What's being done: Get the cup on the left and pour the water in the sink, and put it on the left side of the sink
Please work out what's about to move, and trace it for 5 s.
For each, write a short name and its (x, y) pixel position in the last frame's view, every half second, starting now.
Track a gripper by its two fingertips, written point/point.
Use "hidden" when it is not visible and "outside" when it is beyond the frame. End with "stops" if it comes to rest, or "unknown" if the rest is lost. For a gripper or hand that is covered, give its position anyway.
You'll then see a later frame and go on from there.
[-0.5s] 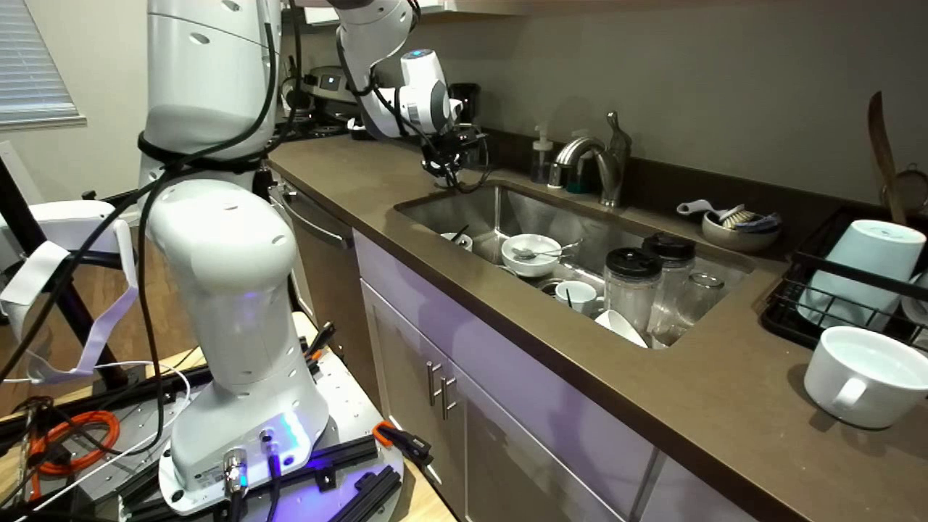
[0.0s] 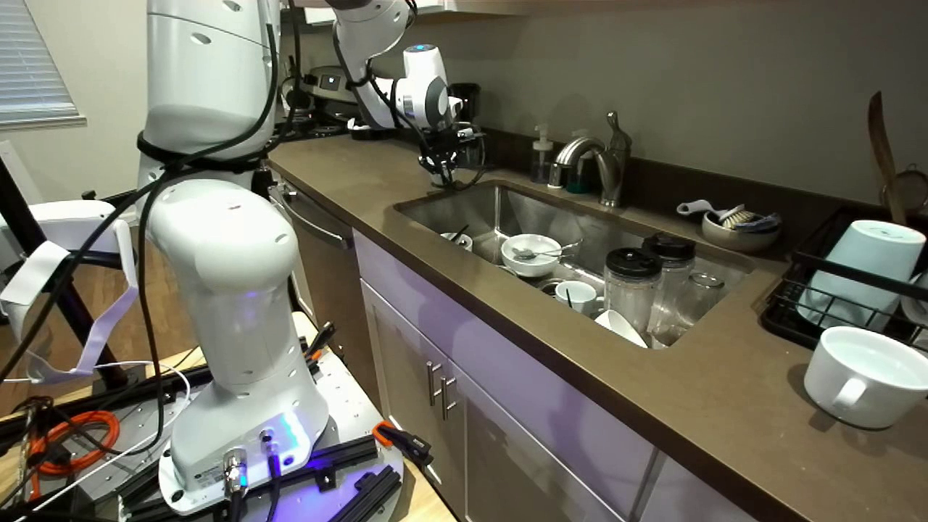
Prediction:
small white cup: (436, 168) (433, 169) (429, 171) (428, 171) (427, 171) (425, 171) (419, 172) (413, 172) stops
gripper: (450, 180)/(445, 181) (446, 179)/(441, 180) (439, 182)/(434, 183) (439, 182)/(434, 183) (437, 182)/(433, 183) (435, 182)/(431, 183) (433, 182)/(429, 183) (419, 182)/(414, 183) (418, 182)/(411, 182) (422, 177)/(402, 179) (429, 174)/(399, 177)

